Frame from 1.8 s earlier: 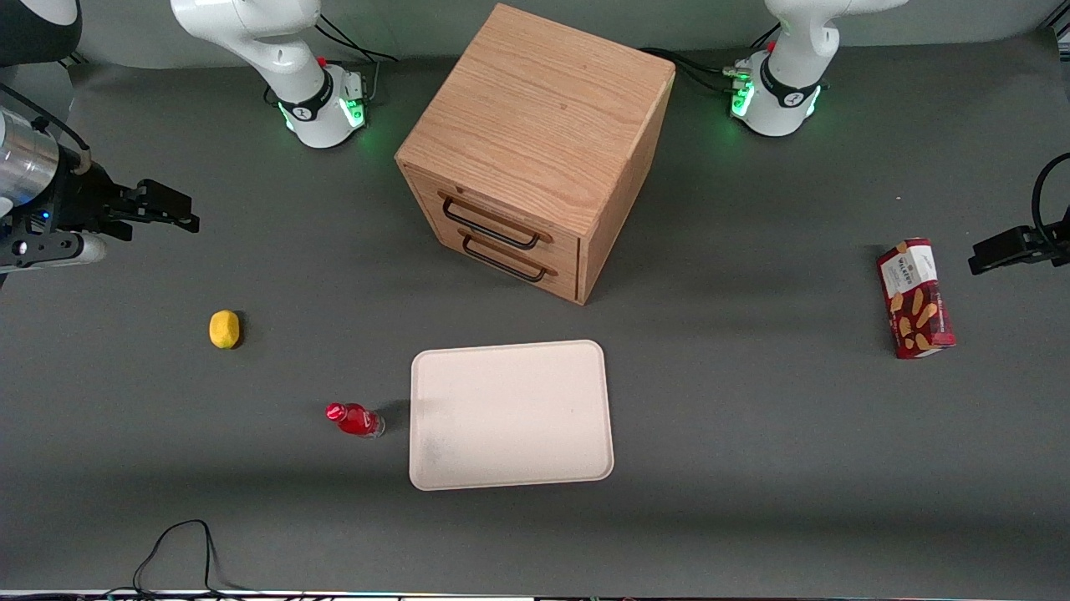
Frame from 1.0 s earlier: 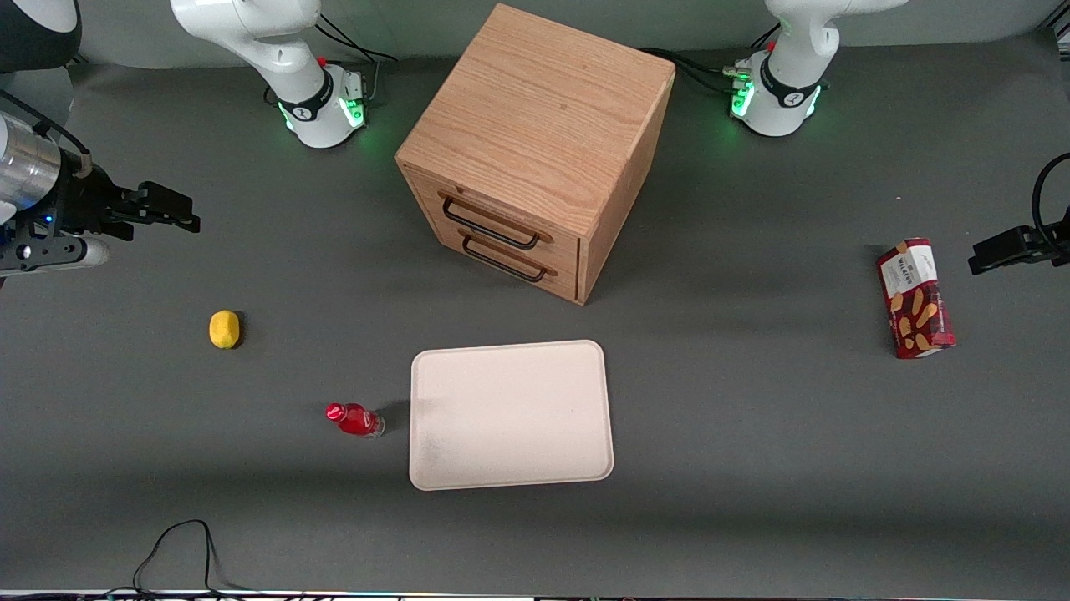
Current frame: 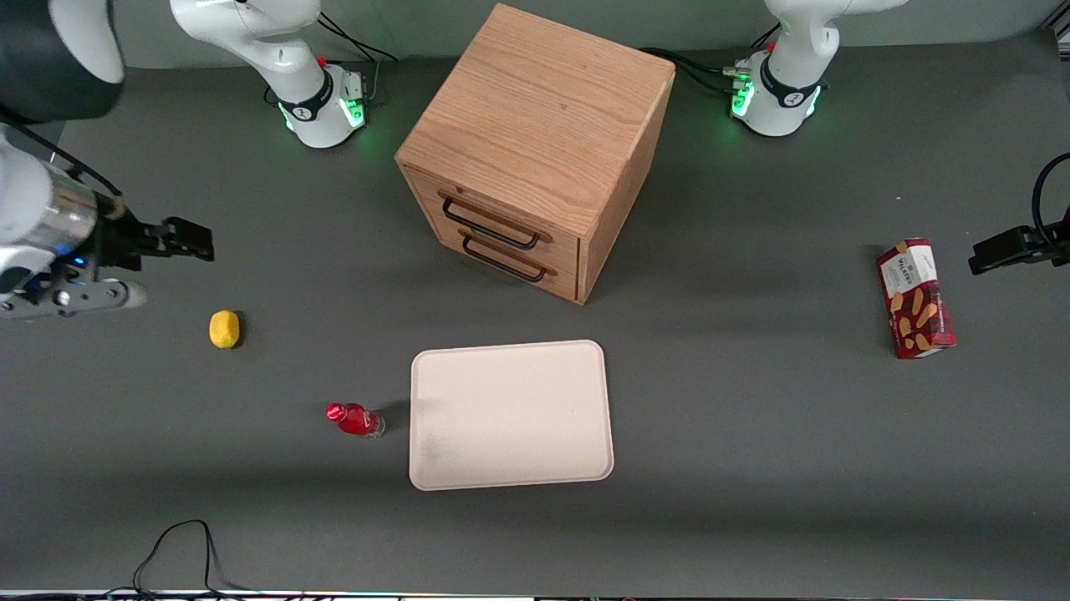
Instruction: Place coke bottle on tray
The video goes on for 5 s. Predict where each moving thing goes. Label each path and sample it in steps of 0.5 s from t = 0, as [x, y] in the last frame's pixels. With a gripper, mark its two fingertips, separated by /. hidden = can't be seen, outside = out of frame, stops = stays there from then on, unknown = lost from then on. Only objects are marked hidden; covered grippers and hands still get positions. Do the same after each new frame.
gripper: [144, 264]/[211, 255] [208, 290]/[275, 286] [216, 306]/[281, 302] [258, 362]/[318, 358] [300, 392]/[354, 387] [306, 411]/[358, 403] [308, 412]/[358, 403] [312, 412]/[359, 403] [314, 416]/[360, 407] [330, 414]/[347, 411] [332, 413]/[349, 410]

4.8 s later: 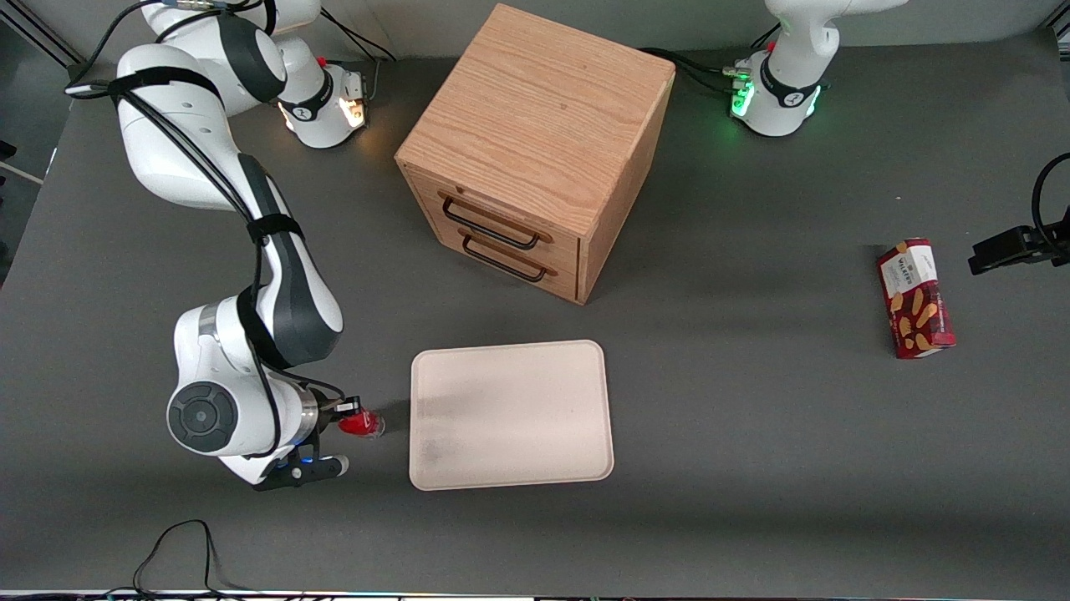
red coke bottle: [356, 419] [355, 402] [325, 367] [308, 337] [314, 312] [382, 304] [415, 336] [427, 396] [432, 426] [424, 434] [429, 440]
gripper: [331, 414]/[348, 411] [331, 399]/[348, 396] [295, 361]/[314, 358] [252, 307]/[274, 304] [277, 296]/[298, 293] [358, 276]/[379, 274] [388, 317]/[408, 315] [406, 384]/[424, 383] [409, 411]/[427, 410] [402, 417]/[419, 416] [407, 423]/[425, 422]

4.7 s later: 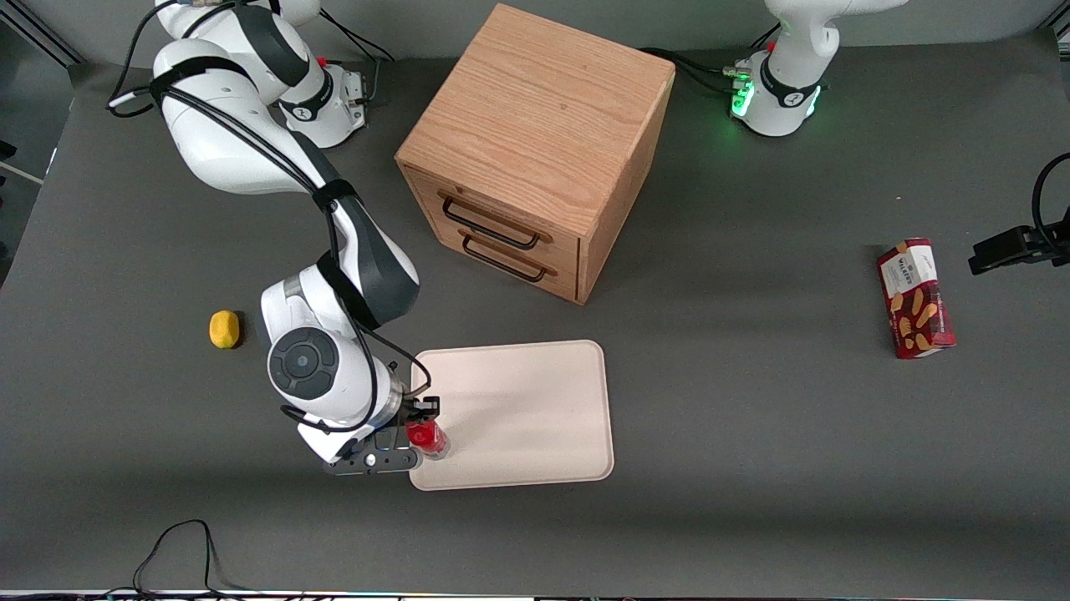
gripper: [404, 420]/[422, 419] [409, 425]/[426, 424] [398, 429]/[439, 426] [391, 429]/[443, 426] [341, 402]/[394, 400] [275, 351]/[331, 350] [189, 271]/[247, 270] [168, 240]/[227, 238] [145, 230]/[206, 226] [122, 234]/[184, 229] [103, 233]/[167, 228]

